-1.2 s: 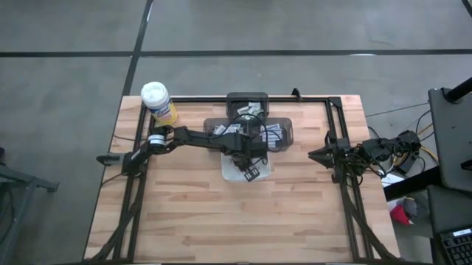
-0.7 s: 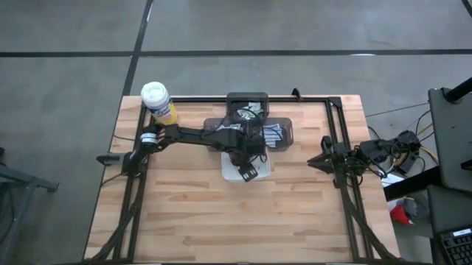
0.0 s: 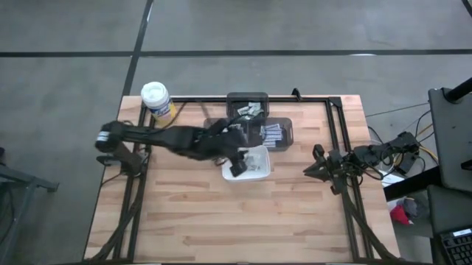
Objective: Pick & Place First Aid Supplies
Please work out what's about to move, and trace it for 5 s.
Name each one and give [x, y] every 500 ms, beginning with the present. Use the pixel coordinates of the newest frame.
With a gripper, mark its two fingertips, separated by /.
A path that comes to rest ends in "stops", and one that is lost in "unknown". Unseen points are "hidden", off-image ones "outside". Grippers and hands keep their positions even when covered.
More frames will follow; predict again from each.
robot's left gripper: [242, 138]/[247, 147] [225, 156]/[227, 166] [207, 165]/[207, 174] [202, 150]/[201, 158] [189, 146]/[188, 155] [185, 150]/[185, 158] stops

